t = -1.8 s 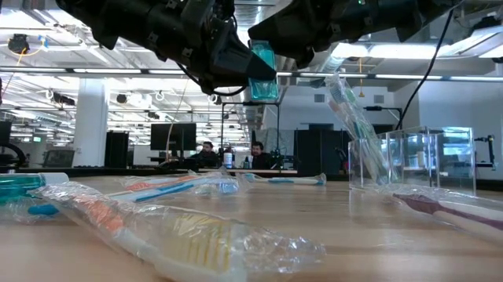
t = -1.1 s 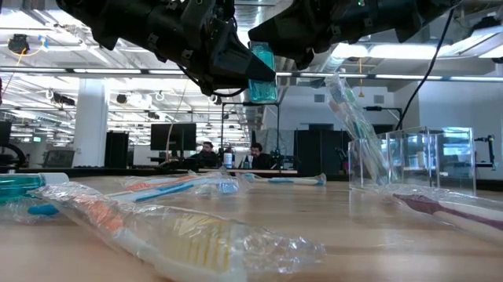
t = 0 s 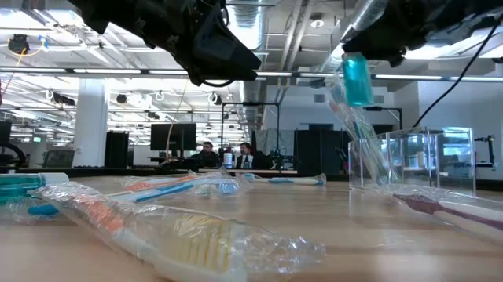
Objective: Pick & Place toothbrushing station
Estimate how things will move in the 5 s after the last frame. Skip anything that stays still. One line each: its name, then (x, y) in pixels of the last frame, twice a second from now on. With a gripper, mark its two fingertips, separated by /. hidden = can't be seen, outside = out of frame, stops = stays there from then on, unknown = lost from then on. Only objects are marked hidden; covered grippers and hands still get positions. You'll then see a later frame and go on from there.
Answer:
teal mouthwash bottle: (357, 74) (375, 96) (390, 103) (394, 115) (396, 124) (394, 134) (391, 146) (386, 157) stops
robot's left gripper: (256, 77)/(259, 67) (256, 78)/(259, 68) (248, 92)/(251, 84) (249, 91)/(252, 82) (250, 89)/(253, 80) (250, 88)/(253, 80) (250, 88)/(253, 80) (250, 88)/(253, 79) (250, 88)/(252, 80) (198, 131)/(198, 115) (84, 150)/(82, 128)
robot's right gripper: (344, 50)/(344, 55) (359, 78)/(360, 81) (375, 83)/(377, 85) (378, 96)/(380, 99) (382, 100)/(383, 103) (385, 110)/(386, 113) (380, 115)/(380, 118) (373, 119)/(374, 122) (372, 98)/(372, 100) (380, 76)/(379, 80) (381, 73)/(380, 77)

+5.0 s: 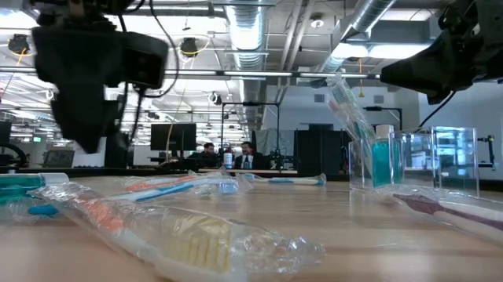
teal mouthwash bottle: (25, 186) (25, 186) (25, 186) (25, 186) (26, 187) (28, 188) (28, 187) (46, 157) (127, 114) (167, 89) (208, 65)
robot's left gripper: (93, 151)/(90, 127) (9, 125)/(8, 105) outside outside outside/(6, 177) outside outside (46, 165)/(51, 157) (136, 120)/(137, 112) (206, 59)/(206, 51) (225, 33)/(225, 26)
robot's right gripper: (382, 73)/(380, 77) (381, 66)/(379, 71) (382, 66)/(380, 71) (382, 66)/(380, 71) (382, 66)/(380, 71) (382, 66)/(380, 71) (382, 66)/(380, 71) (382, 66)/(380, 70) (371, 38)/(370, 44) (329, 8)/(327, 15) outside/(284, 5)

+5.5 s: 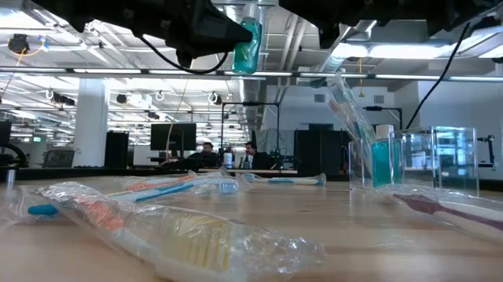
teal mouthwash bottle: (248, 41) (251, 35) (254, 39) (256, 31) (256, 31) (261, 31) (292, 39) (338, 53) (384, 67) (399, 94) (398, 96)
robot's left gripper: (249, 45)/(251, 40) (252, 40)/(254, 35) (255, 43)/(257, 38) (257, 35)/(259, 30) (257, 35)/(259, 30) (256, 38)/(259, 29) (248, 38)/(251, 27) (240, 29)/(241, 17) stops
robot's right gripper: outside/(280, 3) outside/(277, 11) outside/(252, 16) (252, 1)/(252, 13) (252, 3)/(252, 10) (255, 5)/(255, 12) (276, 7)/(276, 14) (326, 1)/(326, 6) (373, 45)/(373, 50) (388, 71)/(389, 75) (389, 81)/(390, 85)

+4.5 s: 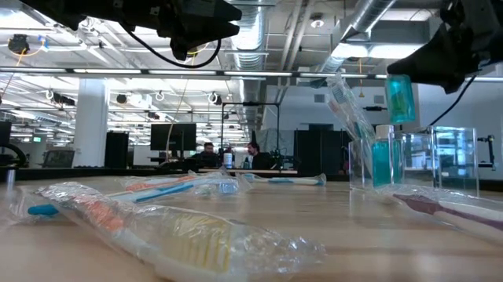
teal mouthwash bottle: (399, 94) (398, 96) (409, 95) (410, 95) (411, 118) (404, 132) (406, 141) (409, 150) (411, 157) stops
robot's left gripper: (240, 29)/(241, 17) (240, 29)/(241, 17) (240, 29)/(241, 17) (240, 30)/(242, 17) (240, 30)/(242, 18) (240, 31)/(242, 18) (240, 31)/(241, 19) (225, 68)/(226, 56) (173, 142)/(175, 135) (160, 163)/(165, 157) (151, 191)/(155, 188)
robot's right gripper: (388, 71)/(389, 75) (389, 81)/(390, 85) (399, 73)/(400, 77) (401, 71)/(402, 76) (399, 95)/(400, 98) (390, 109)/(392, 112) (389, 107)/(392, 111) (390, 79)/(390, 84) (390, 60)/(390, 66) (384, 45)/(384, 51) (381, 40)/(381, 46)

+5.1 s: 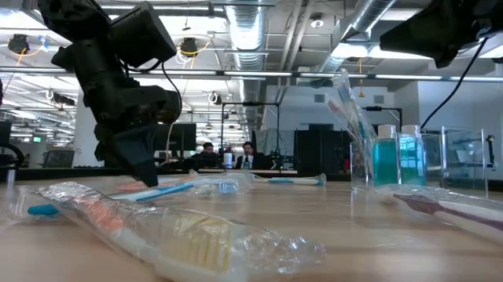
wrapped orange toothbrush: (168, 181) (215, 102) (247, 42) (262, 16) (310, 19) (344, 22) (350, 24) (356, 27) (383, 34) (419, 49) (437, 73)
robot's left gripper: (151, 188)/(152, 187) (184, 144)/(184, 144) (239, 37)/(239, 36) (278, 18)/(278, 16) (328, 15)/(328, 13) (353, 19)/(354, 18) (356, 21)/(357, 20) (355, 26)/(360, 15) (340, 21)/(346, 6) (338, 21)/(343, 6) (337, 24)/(342, 9)
robot's right gripper: (381, 41)/(381, 46) (381, 40)/(381, 45) (377, 26)/(375, 34) outside/(364, 1) outside outside outside outside outside (427, 9)/(427, 9) (435, 44)/(435, 44)

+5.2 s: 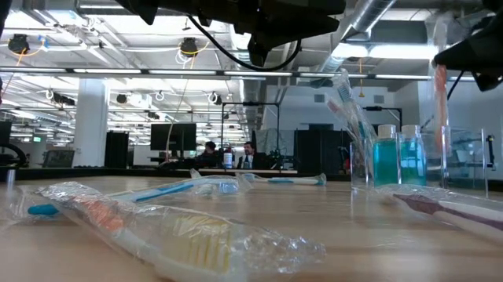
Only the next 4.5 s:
wrapped orange toothbrush: (440, 85) (442, 96) (451, 90) (445, 96) (447, 108) (449, 120) (450, 130) stops
robot's left gripper: (337, 24)/(342, 9) (337, 24)/(342, 9) (337, 24)/(342, 10) (337, 24)/(342, 10) (337, 24)/(342, 10) (336, 27)/(341, 13) (311, 80)/(316, 69) (216, 110)/(219, 98) (154, 156)/(156, 146) (135, 176)/(138, 167)
robot's right gripper: (435, 61)/(435, 61) (436, 68)/(434, 71) (442, 63)/(433, 75) (438, 68)/(430, 80) (434, 62)/(427, 72) (422, 28)/(417, 39) outside/(411, 3) (400, 1)/(396, 11) (395, 3)/(392, 13) (395, 2)/(392, 12)

